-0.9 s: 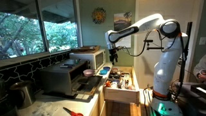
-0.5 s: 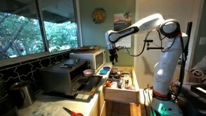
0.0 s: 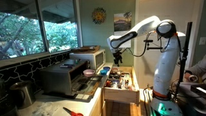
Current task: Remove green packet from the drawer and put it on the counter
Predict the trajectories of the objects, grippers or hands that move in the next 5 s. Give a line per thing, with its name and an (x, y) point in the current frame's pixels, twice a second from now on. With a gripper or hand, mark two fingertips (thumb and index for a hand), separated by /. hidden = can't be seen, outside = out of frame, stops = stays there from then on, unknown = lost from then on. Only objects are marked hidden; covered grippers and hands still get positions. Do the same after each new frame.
human hand: (192, 76)/(191, 80) (196, 60)/(194, 63) (192, 68)/(190, 72) (190, 64)/(189, 67) (189, 65)/(187, 69) (192, 66)/(190, 69) (190, 70)/(189, 73) (191, 72)/(190, 76) (192, 72)/(191, 76) (192, 71)/(191, 75) (193, 59)/(192, 63)
gripper: (121, 63)/(119, 66) (126, 65)/(125, 69) (122, 66)/(120, 70) (123, 74)/(121, 77) (120, 74)/(118, 77) (117, 76)/(116, 79) (118, 77)/(116, 80) (118, 79)/(117, 82) (114, 81)/(114, 84) stops

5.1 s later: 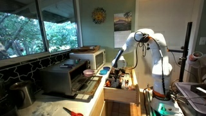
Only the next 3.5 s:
grey-green packet: (115, 84) (118, 75) (112, 70) (106, 66) (105, 69) (104, 72) stops
human hand: (193, 55)/(192, 59) (195, 51)/(193, 55) (197, 60)/(195, 64) (198, 69)/(197, 73) (200, 73)/(200, 77) (201, 76)/(202, 80) (201, 72)/(201, 76) (199, 60)/(197, 63)
gripper: (115, 81)/(115, 81) (119, 73)/(119, 73) (117, 69)/(117, 69) (108, 64)/(108, 64) (104, 67)/(104, 67) (104, 70)/(104, 70) (104, 71)/(103, 71) (104, 67)/(102, 69)

